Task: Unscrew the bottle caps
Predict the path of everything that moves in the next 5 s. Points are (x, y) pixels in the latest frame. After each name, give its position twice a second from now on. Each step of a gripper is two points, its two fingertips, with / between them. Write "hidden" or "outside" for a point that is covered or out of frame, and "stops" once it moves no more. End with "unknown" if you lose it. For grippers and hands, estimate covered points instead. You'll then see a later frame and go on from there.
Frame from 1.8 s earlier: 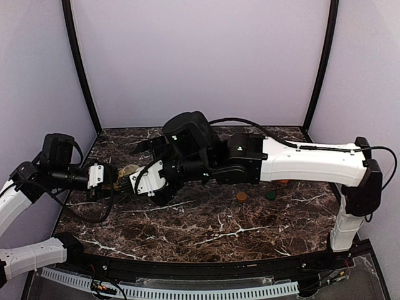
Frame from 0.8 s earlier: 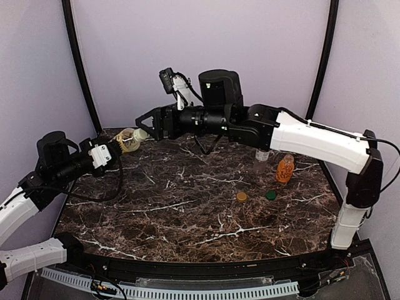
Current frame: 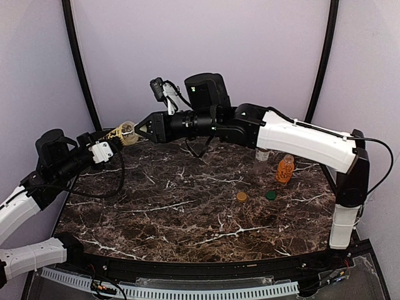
yellow-labelled clear bottle: (119, 137) (121, 148) (120, 185) (121, 189) (120, 186) (123, 156) (120, 142) (120, 143) (123, 152) (124, 186) (124, 193)
pale cream bottle cap: (141, 129) (140, 141) hidden (142, 189) (141, 185) (143, 147) (140, 133) (141, 133) (141, 138) hidden (145, 194)
robot's left gripper: (113, 130)/(119, 143) (118, 145)/(122, 158) (124, 185)/(123, 198) (124, 188)/(123, 201) (125, 188)/(124, 200) (122, 154)/(125, 165) (114, 137)/(119, 146) (114, 137)/(119, 146) (119, 149)/(122, 159) (127, 187)/(126, 197) (127, 190)/(126, 200)
robot's right gripper: (137, 129)/(144, 128) (137, 146)/(141, 140) (143, 190)/(139, 180) (145, 193)/(139, 183) (145, 193)/(131, 162) (134, 139)/(150, 104) (132, 137)/(149, 129) (135, 134)/(142, 131) (138, 148)/(141, 142) (146, 194)/(142, 185) (148, 198)/(142, 191)

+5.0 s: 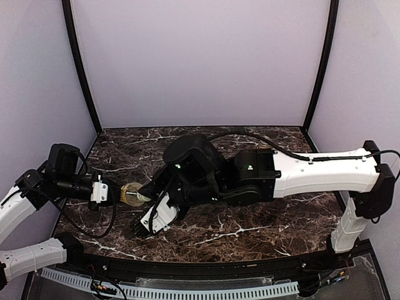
yellow-labelled clear bottle: (124, 193) (123, 195) (125, 171) (124, 154) (123, 157) (123, 159) (148, 156) (201, 155) (230, 157) stops
pale cream bottle cap: (145, 194) (143, 197) (161, 208) (180, 221) (189, 222) (193, 222) stops
robot's left gripper: (127, 190)/(126, 200) (126, 193)/(125, 202) (126, 169)/(127, 178) (123, 157)/(126, 166) (129, 157)/(131, 165) (132, 162)/(133, 171) (130, 153)/(135, 180) (120, 162)/(133, 183) (109, 168)/(126, 183) stops
robot's right gripper: (148, 198)/(142, 191) (150, 196)/(135, 174) (141, 185)/(138, 142) (146, 134)/(168, 109) (145, 138)/(159, 116) (121, 142)/(126, 126) (125, 136)/(129, 127) (206, 135)/(213, 130) (227, 139)/(234, 136) (226, 140)/(239, 136) (221, 136)/(244, 128)

